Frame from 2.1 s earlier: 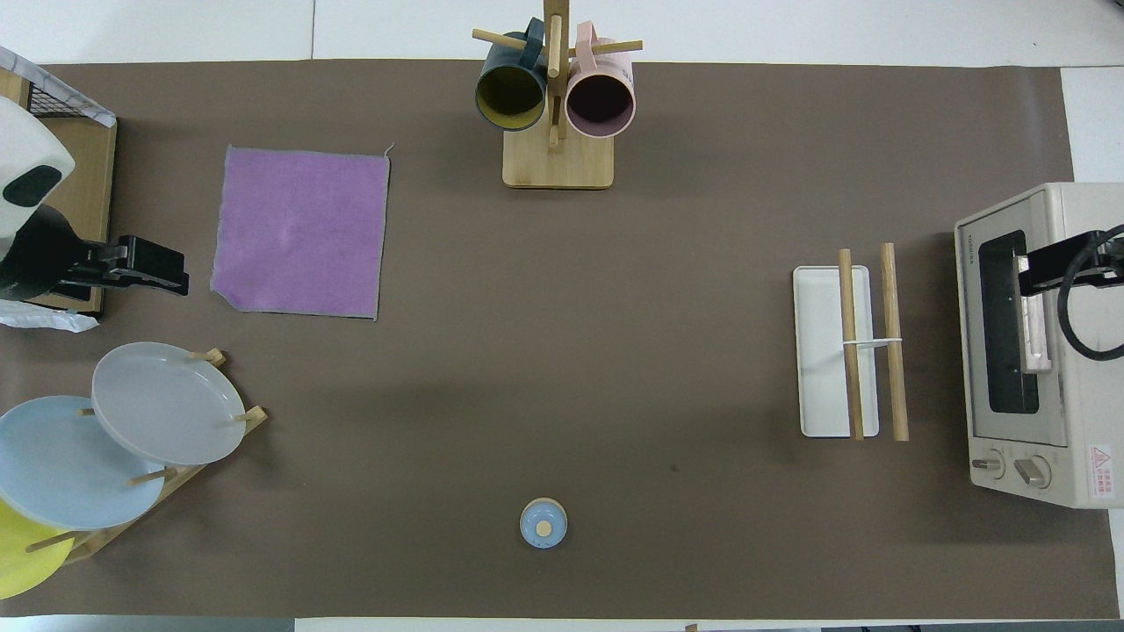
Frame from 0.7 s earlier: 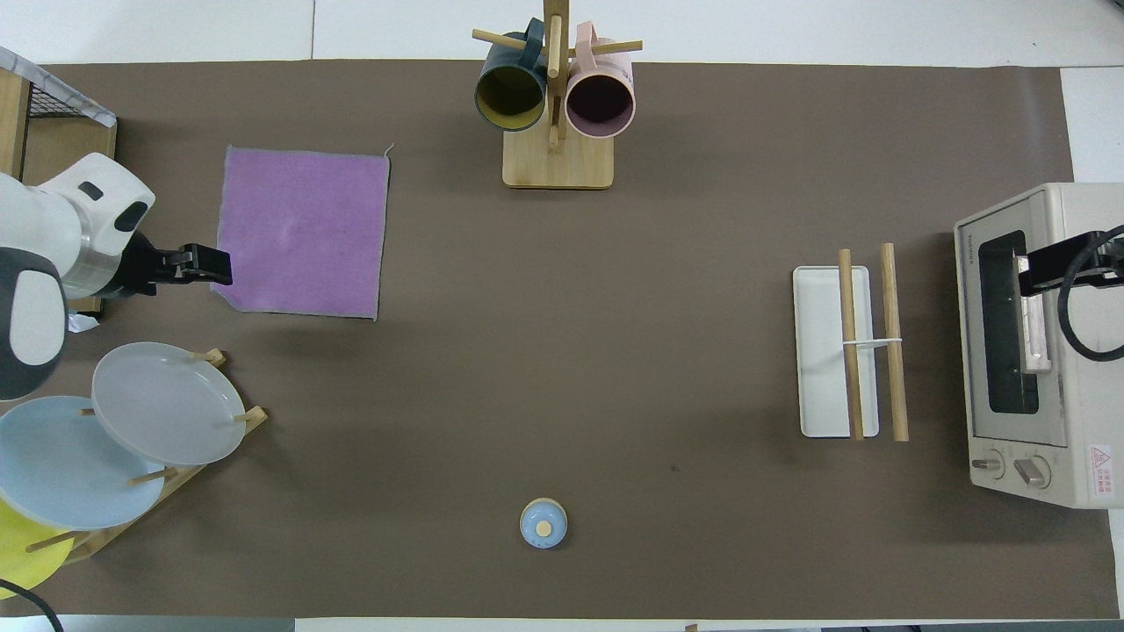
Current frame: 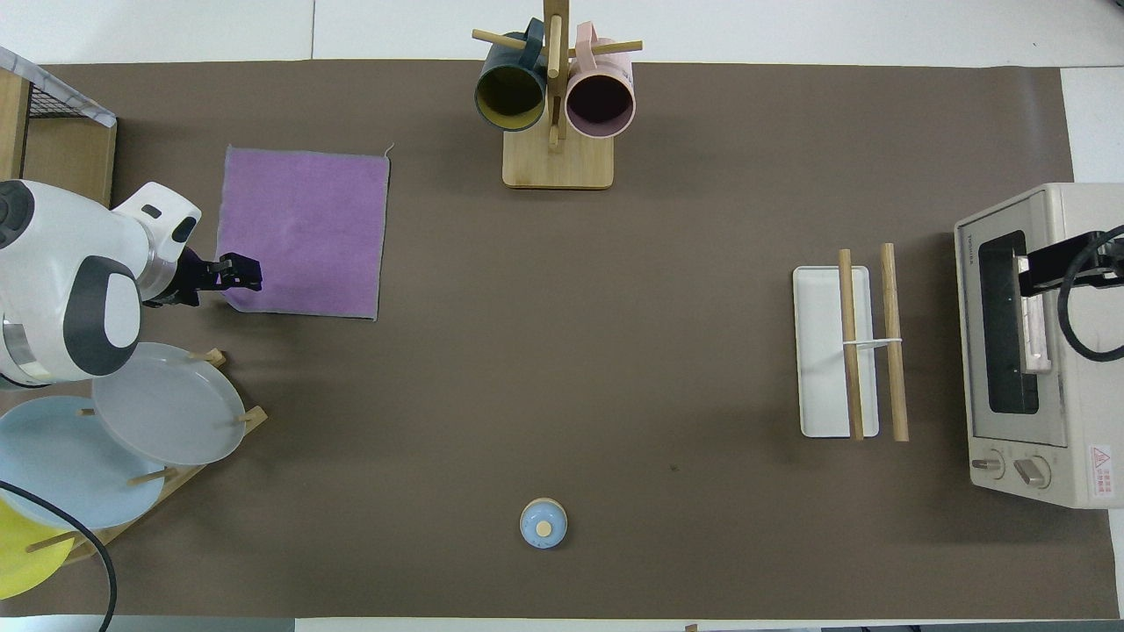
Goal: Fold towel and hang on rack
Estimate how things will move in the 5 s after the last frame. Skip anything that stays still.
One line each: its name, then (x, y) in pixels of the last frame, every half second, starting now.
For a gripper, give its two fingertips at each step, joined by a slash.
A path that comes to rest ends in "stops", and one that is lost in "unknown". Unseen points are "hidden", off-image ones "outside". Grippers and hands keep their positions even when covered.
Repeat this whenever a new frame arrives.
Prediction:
purple and grey towel: (302, 232) (302, 232) (302, 232) (302, 231) (309, 231) (345, 240) (365, 253) stops
robot's left gripper: (257, 279)/(200, 294) (239, 282)/(195, 300) (235, 288)/(213, 297) (226, 294)/(225, 294) (237, 266)/(236, 266) (348, 275)/(347, 275) (398, 312)/(372, 306) (367, 294)/(306, 289) (358, 290)/(307, 297) (368, 298)/(322, 306) (364, 302)/(336, 307)
robot's right gripper: outside/(1030, 283) outside/(1030, 283) outside/(1030, 283) outside/(1030, 283) outside/(1033, 288) (986, 280)/(900, 270) (890, 286)/(818, 257) (861, 292)/(790, 261) (846, 298)/(775, 267) (844, 305)/(773, 275) (839, 307)/(768, 277)

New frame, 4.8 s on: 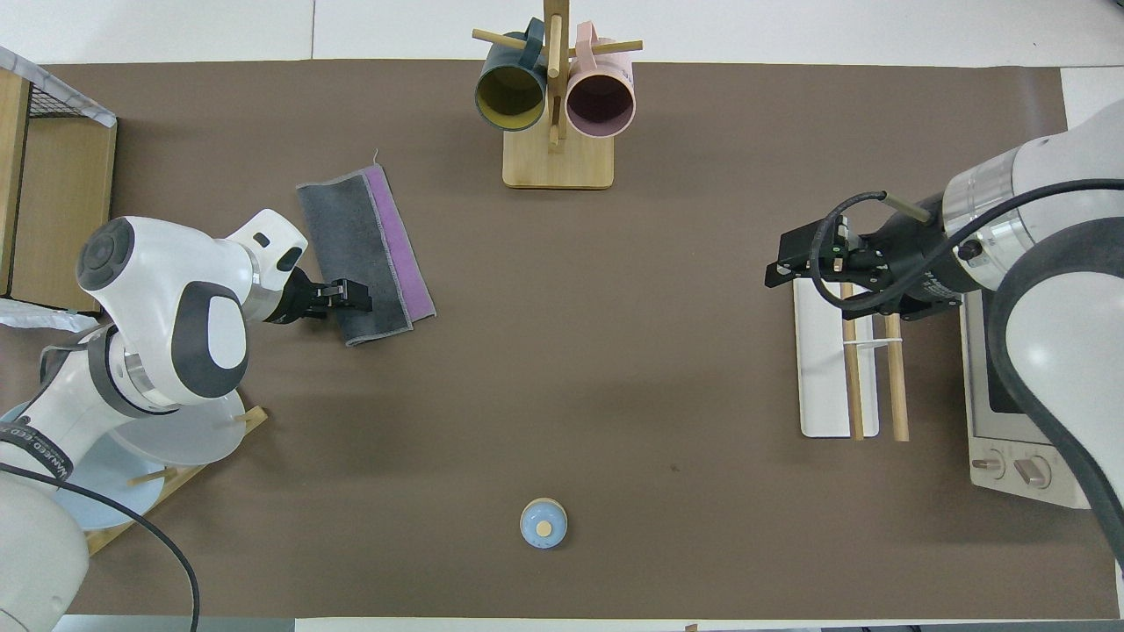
purple and grey towel: (365, 253) (365, 255) (364, 260) (368, 283) (376, 293) (413, 307) (452, 288) (457, 290) (457, 295) (470, 299) (543, 328)
robot's left gripper: (369, 299)/(327, 306) (360, 304)/(350, 305) (356, 307)/(352, 307) (349, 287)/(345, 290) (366, 275)/(364, 281) (408, 277)/(408, 284) (457, 262)/(458, 269) (463, 260)/(464, 266) (463, 260)/(464, 267) (464, 253)/(469, 287) (436, 228)/(444, 317)
robot's right gripper: (842, 306)/(771, 276) (836, 302)/(767, 272) (834, 300)/(766, 267) (754, 294)/(701, 239) (646, 281)/(618, 198) (553, 282)/(543, 193) (498, 312)/(489, 224) (496, 316)/(486, 237) (487, 279)/(485, 271) (486, 276)/(486, 274) (566, 300)/(565, 299)

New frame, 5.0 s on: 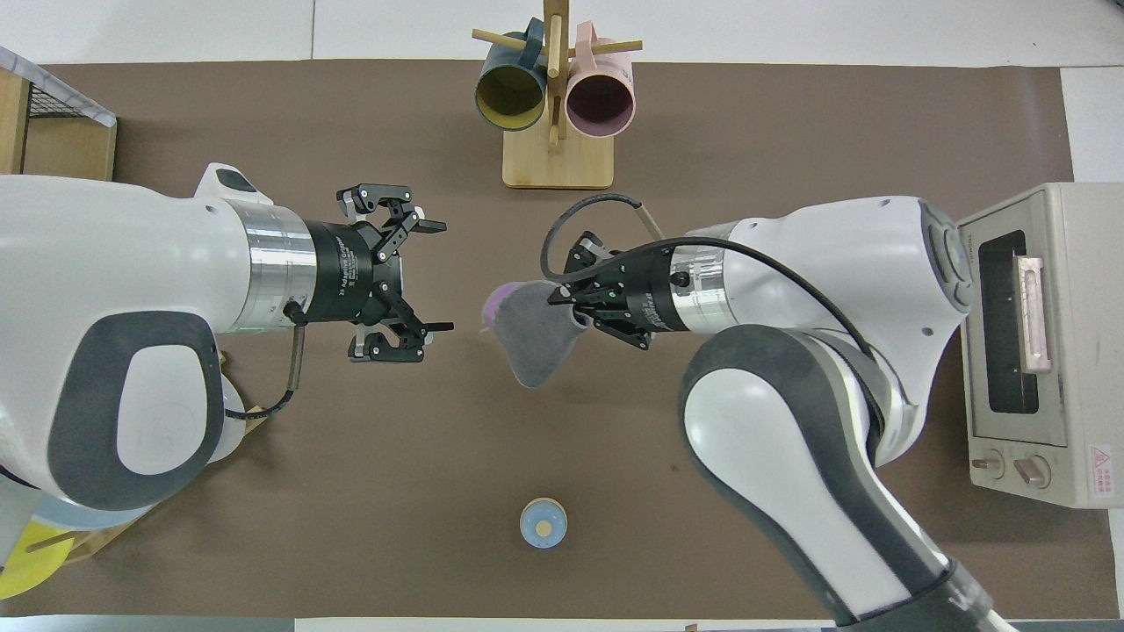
purple and grey towel: (534, 328) (708, 331) (815, 346) (856, 348) (874, 346) (870, 349) (854, 353) stops
robot's left gripper: (439, 228)/(448, 318) (358, 237)/(346, 321) (248, 236)/(211, 302) (213, 275)/(133, 302) (202, 285)/(111, 292) (201, 286)/(111, 293) (206, 285)/(116, 290) (201, 290)/(109, 295) stops
robot's right gripper: (557, 298)/(556, 297) (731, 317)/(729, 316) (862, 333)/(861, 332) (933, 342)/(931, 342) (982, 334)/(981, 334) (988, 333)/(971, 335) (1003, 322)/(934, 334) (1013, 298)/(935, 312) (1049, 292)/(964, 300) (1080, 292)/(990, 299) (1060, 290)/(974, 298)

